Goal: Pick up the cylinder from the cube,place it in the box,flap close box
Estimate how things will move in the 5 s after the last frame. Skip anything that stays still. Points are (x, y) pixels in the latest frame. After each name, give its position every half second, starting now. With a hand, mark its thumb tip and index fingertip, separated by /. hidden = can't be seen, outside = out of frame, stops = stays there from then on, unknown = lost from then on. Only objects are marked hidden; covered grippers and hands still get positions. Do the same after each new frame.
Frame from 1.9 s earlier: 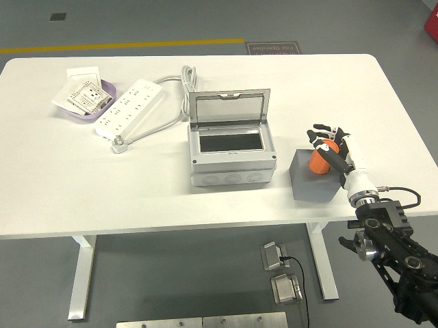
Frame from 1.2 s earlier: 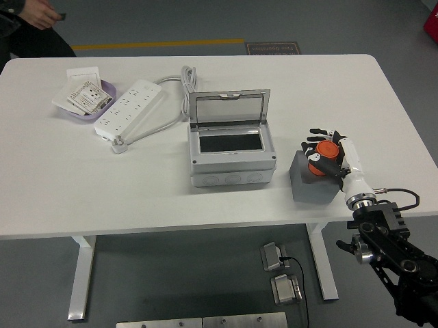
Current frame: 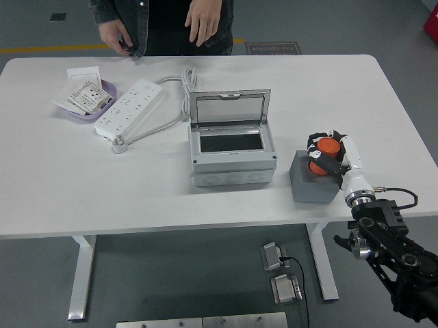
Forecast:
orange cylinder: (324, 156) (331, 147) (307, 128) (264, 118) (242, 113) (230, 118) (224, 124) (231, 137) (227, 135) stops
white power strip: (129, 110) (129, 110) (130, 109) (196, 75) (275, 61) (300, 93) (319, 116) stops
white and black robot hand: (310, 142)/(310, 137) (315, 128)/(315, 124) (285, 121)/(284, 113) (246, 121)/(242, 114) (225, 120)/(220, 113) (212, 125)/(207, 119) (202, 129)/(199, 121) (194, 133)/(201, 109) (191, 129)/(200, 106) (195, 105)/(204, 77) (200, 89)/(210, 60)
human hand on the left: (131, 45)/(127, 54) (153, 45)/(145, 59) (136, 57)/(130, 70) (146, 63)/(135, 77) (151, 64)/(140, 75) (149, 62)/(139, 74) (149, 62)/(139, 73) (153, 66)/(145, 77) (168, 118)/(170, 143) (186, 152)/(195, 173) (174, 132)/(182, 145)
human hand on the right: (187, 25)/(192, 41) (170, 71)/(181, 89) (175, 79)/(186, 83) (250, 83)/(266, 87) (300, 60)/(328, 74) (301, 85)/(334, 95) (293, 98)/(315, 103) (242, 76)/(253, 84) (286, 111)/(294, 128) (288, 137)/(291, 147) (244, 140)/(260, 150)

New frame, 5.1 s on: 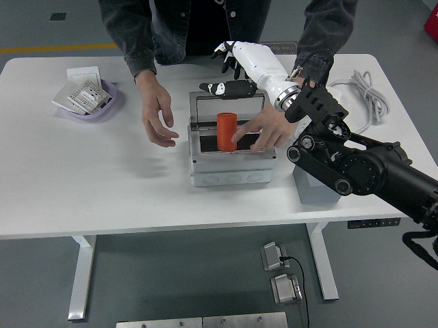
orange cylinder: (227, 132) (242, 135) (239, 145) (243, 142) stops
transparent box lid: (229, 108) (229, 108) (229, 108) (229, 109) (229, 112) (229, 118) (229, 127) (231, 140) stops
white and black robot hand: (201, 86)/(211, 57) (198, 71)/(214, 47) (204, 72)/(221, 61) (210, 90)/(227, 80) (210, 110)/(225, 94) (213, 125)/(227, 106) (216, 138)/(229, 119) (216, 146)/(230, 128) (260, 117)/(275, 100) (318, 92)/(318, 90) (361, 90)/(346, 97)
human hand on the left: (170, 125)/(177, 136) (167, 118)/(170, 128) (192, 109)/(187, 131) (198, 119)/(188, 133) (198, 119)/(188, 133) (198, 118)/(188, 133) (199, 118)/(188, 133) (199, 120)/(188, 133) (157, 1)/(158, 22) (48, 41)/(41, 46) outside
human hand on the right: (233, 140)/(253, 150) (268, 133)/(278, 143) (269, 109)/(280, 124) (254, 114)/(269, 126) (255, 113)/(270, 125) (255, 113)/(270, 124) (255, 113)/(271, 123) (255, 113)/(272, 122) (234, 60)/(244, 74) outside outside

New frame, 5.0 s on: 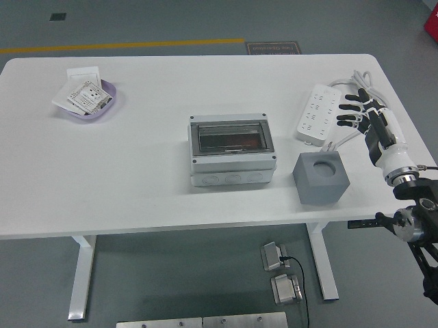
white and black robot hand: (361, 90)/(346, 97) (367, 87)/(349, 96) (358, 91)/(344, 98) (358, 93)/(345, 99) (362, 90)/(350, 97) (362, 90)/(350, 96) (360, 87)/(348, 93) (358, 85)/(346, 92) (353, 87)/(342, 95) stops

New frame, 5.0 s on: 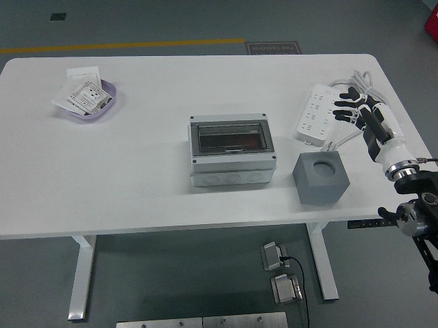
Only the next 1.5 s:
white and black robot hand: (350, 88)/(340, 96) (352, 86)/(341, 92) (355, 83)/(341, 89) (355, 80)/(336, 87)

